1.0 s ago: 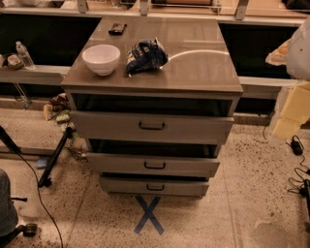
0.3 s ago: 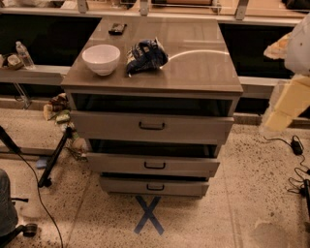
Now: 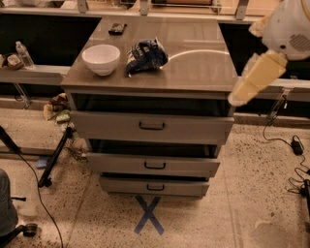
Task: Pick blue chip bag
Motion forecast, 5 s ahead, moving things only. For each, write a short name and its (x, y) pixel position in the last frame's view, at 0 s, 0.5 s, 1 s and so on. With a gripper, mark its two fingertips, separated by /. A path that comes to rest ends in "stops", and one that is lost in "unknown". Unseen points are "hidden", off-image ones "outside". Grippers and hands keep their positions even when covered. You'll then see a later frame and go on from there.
robot gripper with yellow fingers: (233, 103)/(236, 87) (180, 63)/(180, 53) (161, 48)/(160, 40) (157, 51)/(157, 41) (150, 68)/(155, 52) (148, 77)/(154, 53) (149, 76)/(153, 53) (150, 72)/(153, 53) (152, 62)/(153, 55) (151, 60)/(152, 56) (154, 57)/(155, 53)

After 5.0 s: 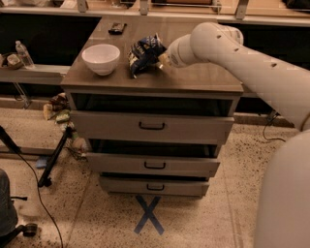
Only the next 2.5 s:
blue chip bag: (146, 54) (159, 52) (170, 47) (178, 45) (184, 52) (169, 33)
robot gripper with yellow fingers: (154, 57)/(155, 53) (167, 53)/(168, 49) (178, 49)/(178, 45) (187, 48)/(187, 44) (193, 53)/(194, 49) (179, 31)/(180, 27)

